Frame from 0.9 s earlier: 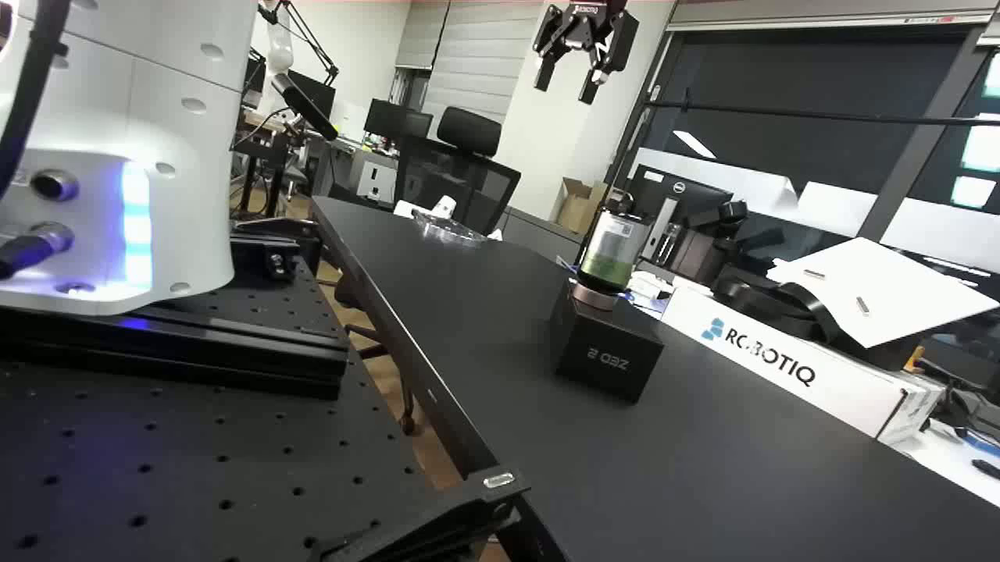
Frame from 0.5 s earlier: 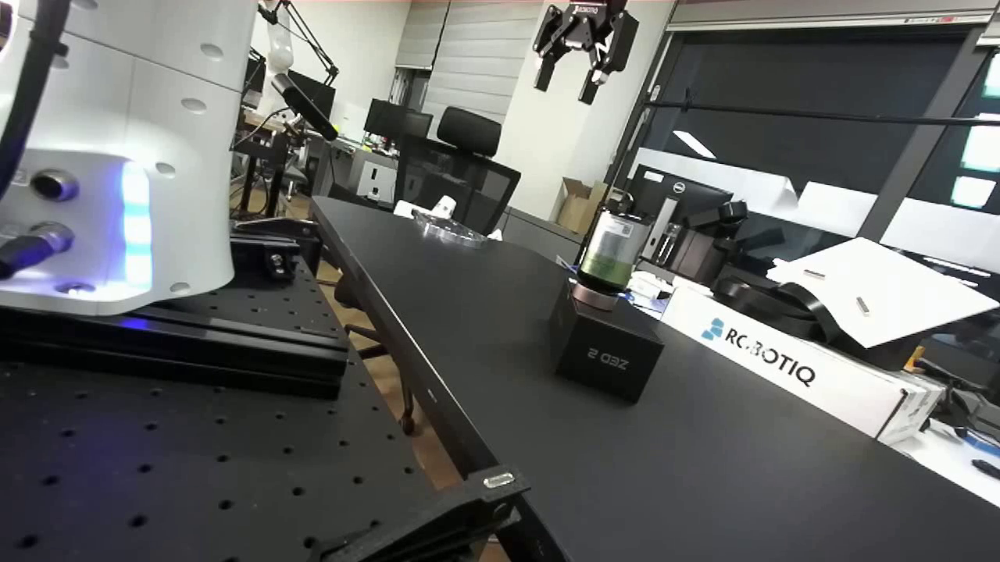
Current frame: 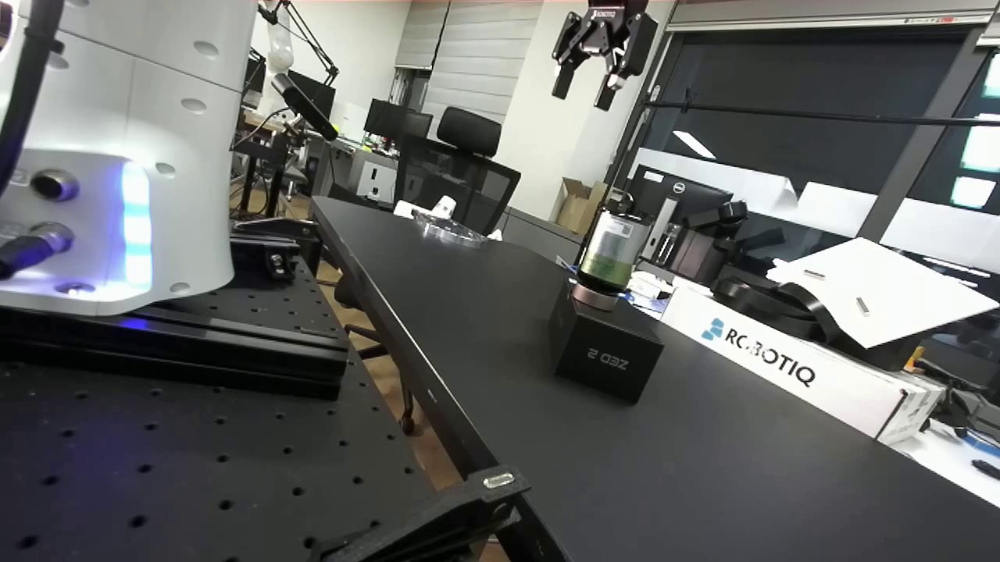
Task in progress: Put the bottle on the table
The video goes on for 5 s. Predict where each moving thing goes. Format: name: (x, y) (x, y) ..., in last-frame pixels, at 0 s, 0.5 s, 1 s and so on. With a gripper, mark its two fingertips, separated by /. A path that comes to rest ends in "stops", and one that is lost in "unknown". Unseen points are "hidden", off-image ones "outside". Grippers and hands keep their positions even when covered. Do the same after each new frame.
gripper: (602, 109)/(562, 99) (639, 128)/(610, 121) (662, 153)/(648, 152) (653, 159)/(648, 170) (653, 178)/(649, 183) (643, 198)/(641, 196) (624, 204)/(623, 202) (621, 205)/(617, 203) (622, 206)/(619, 204) (628, 209)/(625, 209) (638, 222)/(635, 224)

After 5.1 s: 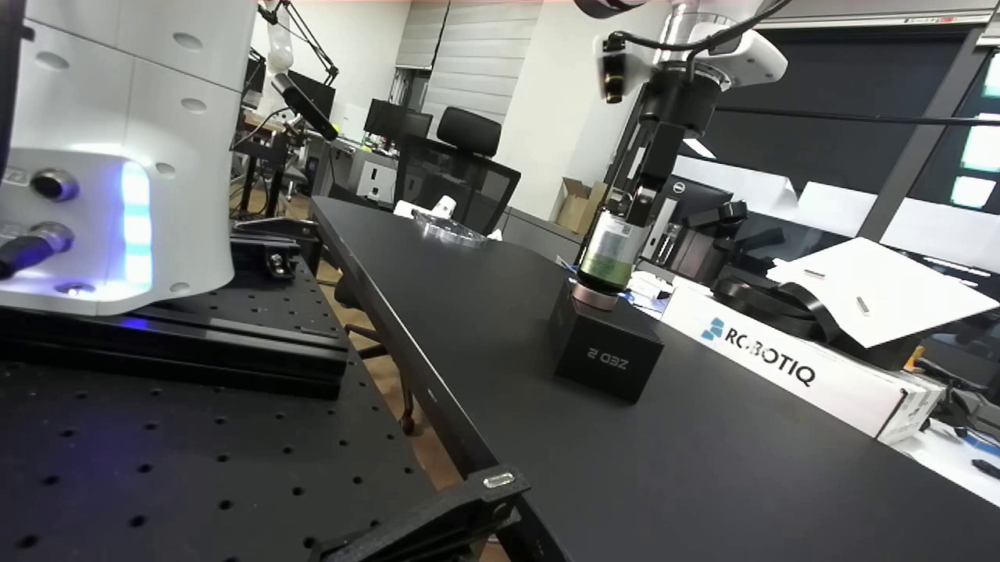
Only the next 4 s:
clear bottle with green band and pink cap: (609, 258) (609, 257) (609, 254) (578, 242) (536, 242) (514, 252) (498, 265) (493, 272) (492, 272)
gripper: (637, 225)/(634, 226) (623, 249)/(622, 248) (619, 251)/(617, 249) (588, 240)/(585, 236) (548, 240)/(542, 235) (529, 251)/(520, 243) (513, 265)/(503, 255) (509, 272)/(500, 261) (517, 256)/(503, 243)

